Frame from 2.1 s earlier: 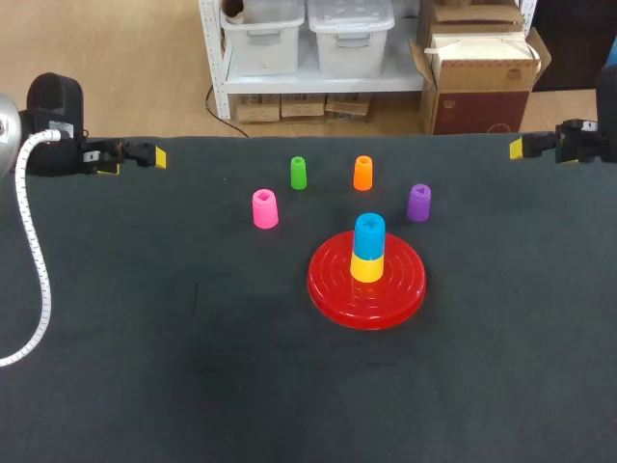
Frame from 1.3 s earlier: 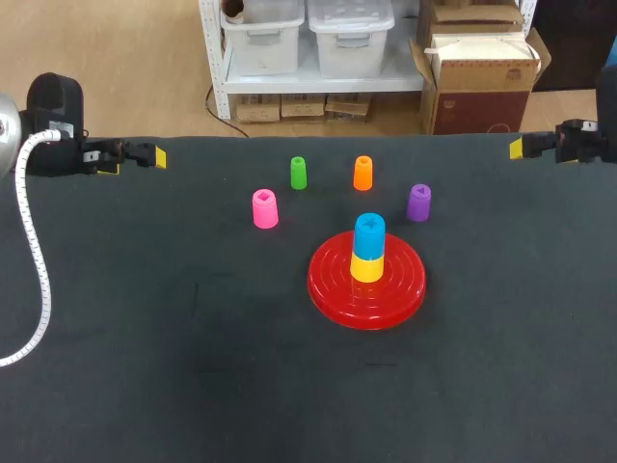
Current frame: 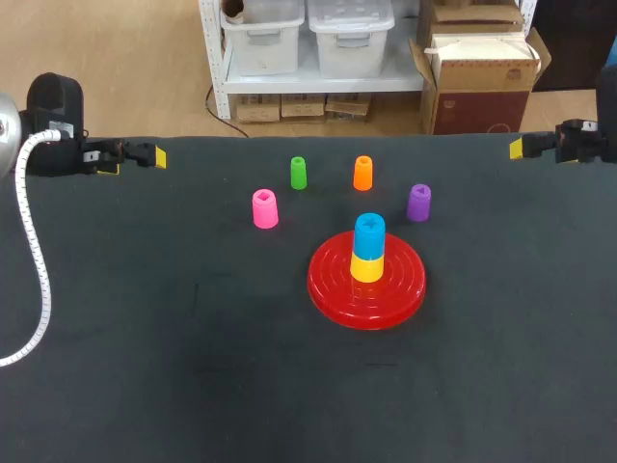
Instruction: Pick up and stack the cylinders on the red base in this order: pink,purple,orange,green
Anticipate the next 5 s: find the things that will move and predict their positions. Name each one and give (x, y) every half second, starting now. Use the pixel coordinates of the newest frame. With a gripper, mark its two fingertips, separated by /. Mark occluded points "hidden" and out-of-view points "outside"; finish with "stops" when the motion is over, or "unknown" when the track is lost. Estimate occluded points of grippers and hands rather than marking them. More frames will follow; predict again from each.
robot's left gripper: (117, 167)/(161, 161) (118, 155)/(161, 160) (144, 143)/(178, 175) (176, 137)/(203, 173) (176, 154)/(205, 189) stops
robot's right gripper: (513, 153)/(557, 156) (514, 153)/(557, 156) (513, 153)/(557, 156) (513, 153)/(557, 156) (514, 153)/(557, 156) (508, 153)/(551, 153) (365, 139)/(403, 118) (297, 176)/(323, 142) (270, 207)/(291, 172) (260, 215)/(279, 179) (256, 214)/(276, 179)

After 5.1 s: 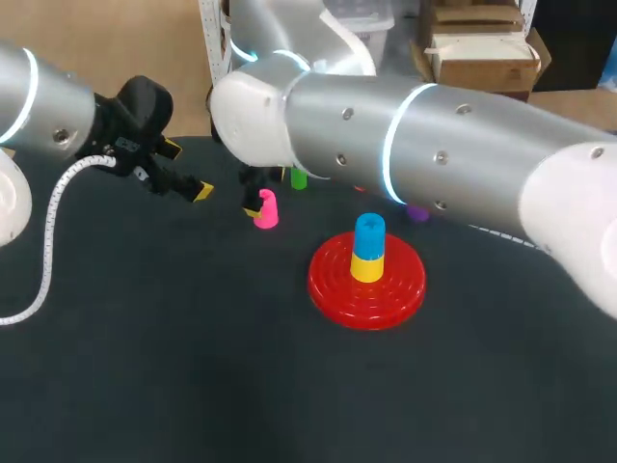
pink cylinder: (265, 209) (265, 209) (262, 171) (313, 161) (364, 185) (377, 197) (369, 199) (373, 204) (377, 205) (375, 208) (372, 211)
robot's right gripper: (256, 214)/(275, 180) (259, 208)/(270, 188) (259, 167)/(266, 153) (308, 147)/(317, 133) (361, 177)/(373, 163) (372, 187)/(385, 171) (364, 196)/(376, 180) (371, 197)/(382, 181) (380, 199)/(389, 183) (367, 199)/(375, 183) (368, 207)/(376, 191)

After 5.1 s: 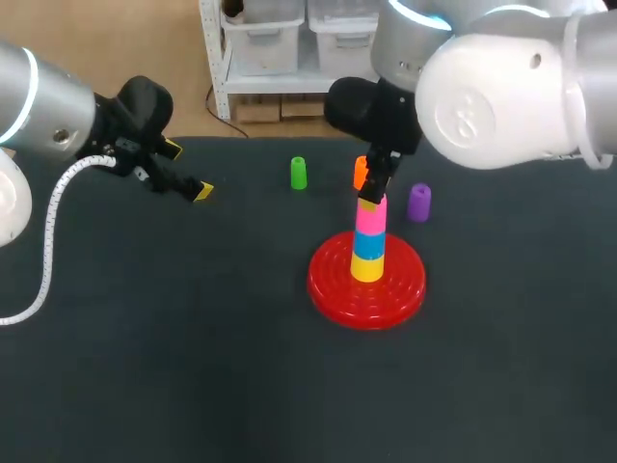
purple cylinder: (418, 203) (418, 203) (418, 203) (418, 203) (418, 203) (418, 203) (418, 203) (418, 203) (411, 191) (392, 163) (397, 160)
robot's right gripper: (368, 207)/(376, 190) (364, 216)/(374, 199) (356, 183)/(385, 152) (400, 161)/(438, 137) (408, 181)/(448, 160) (406, 194)/(445, 174) (405, 199)/(442, 180) (410, 202)/(439, 187) (415, 197)/(430, 189) (393, 152)/(404, 141) (395, 155)/(398, 140)

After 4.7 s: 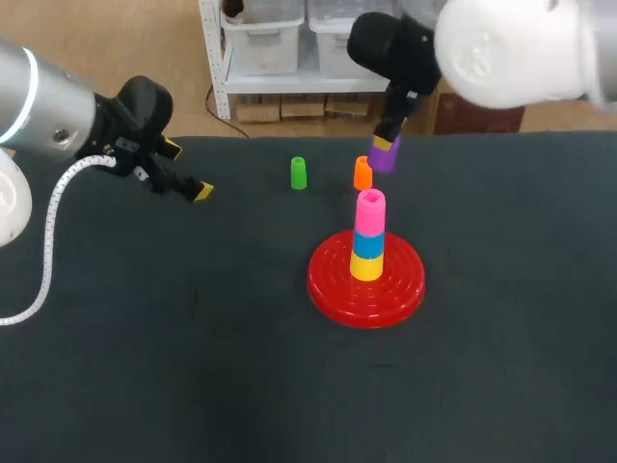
purple cylinder: (385, 151) (405, 166) (389, 177) (376, 185) stops
robot's right gripper: (383, 145)/(391, 132) (407, 158)/(408, 143) (391, 171)/(390, 155) (376, 179)/(375, 164) (371, 185)/(371, 169) (360, 189)/(368, 163) (342, 147)/(376, 121) (358, 147)/(395, 124) (362, 160)/(397, 138) (359, 174)/(388, 153) (358, 173)/(380, 155)

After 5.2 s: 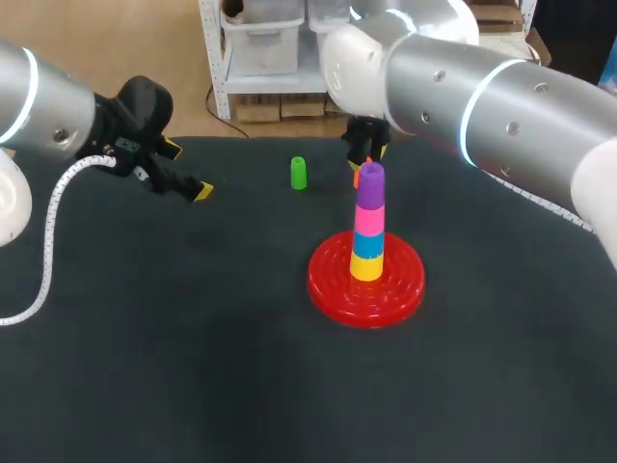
orange cylinder: (363, 174) (363, 126) (363, 78) (371, 109) (369, 141) (372, 150) (375, 152) (373, 160) stops
robot's right gripper: (359, 170)/(375, 157) (355, 135)/(362, 126) (367, 68)/(371, 59) (377, 104)/(379, 94) (372, 136)/(375, 126) (376, 139)/(380, 126) (376, 147)/(381, 133) (374, 151)/(379, 139) (364, 155)/(371, 137) (349, 99)/(370, 68) (307, 140)/(334, 112)

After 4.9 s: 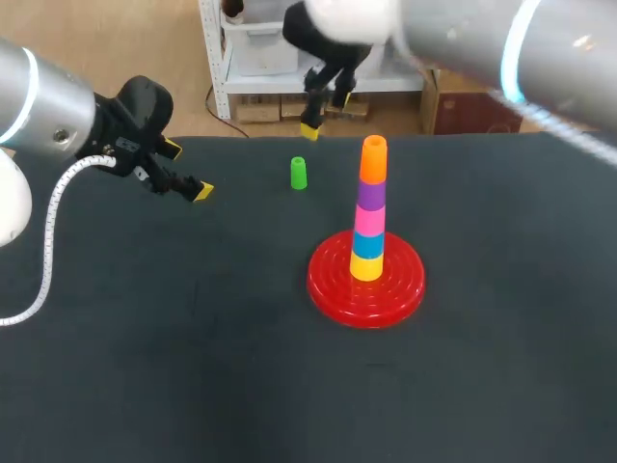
green cylinder: (299, 174) (299, 174) (299, 174) (299, 174) (299, 174) (299, 174) (299, 174) (299, 174) (305, 143) (313, 105) (335, 85)
robot's right gripper: (312, 135)/(337, 106) (295, 162)/(324, 135) (282, 170)/(311, 142) (281, 170)/(309, 141) (282, 172)/(308, 143) (288, 168)/(301, 153) (288, 168)/(299, 154) (291, 170)/(303, 155) (286, 151)/(292, 142) (304, 101)/(310, 90) (329, 81)/(338, 70)

